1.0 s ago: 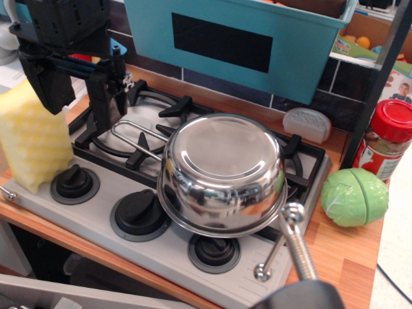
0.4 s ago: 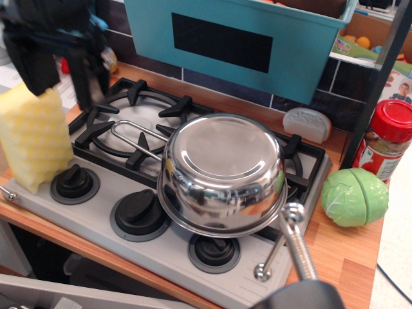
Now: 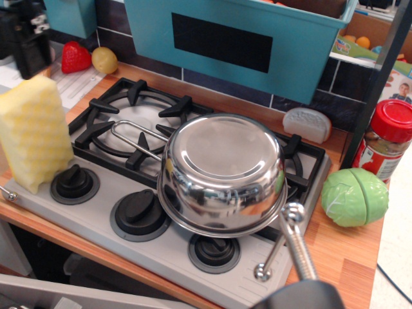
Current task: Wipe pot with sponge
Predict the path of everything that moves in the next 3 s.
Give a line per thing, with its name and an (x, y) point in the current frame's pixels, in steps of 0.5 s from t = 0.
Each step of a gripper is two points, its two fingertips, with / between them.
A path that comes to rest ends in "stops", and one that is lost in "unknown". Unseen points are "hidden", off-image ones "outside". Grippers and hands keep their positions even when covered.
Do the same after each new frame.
yellow sponge: (34, 135) (34, 135) (34, 137) (105, 127) (175, 117) (229, 135) (297, 151)
black robot gripper: (0, 63)/(33, 77) (0, 88)/(35, 103) (13, 111)/(42, 124) (92, 95)/(114, 107) (171, 79)/(185, 89) (239, 101)/(259, 108) (303, 116)/(332, 120)

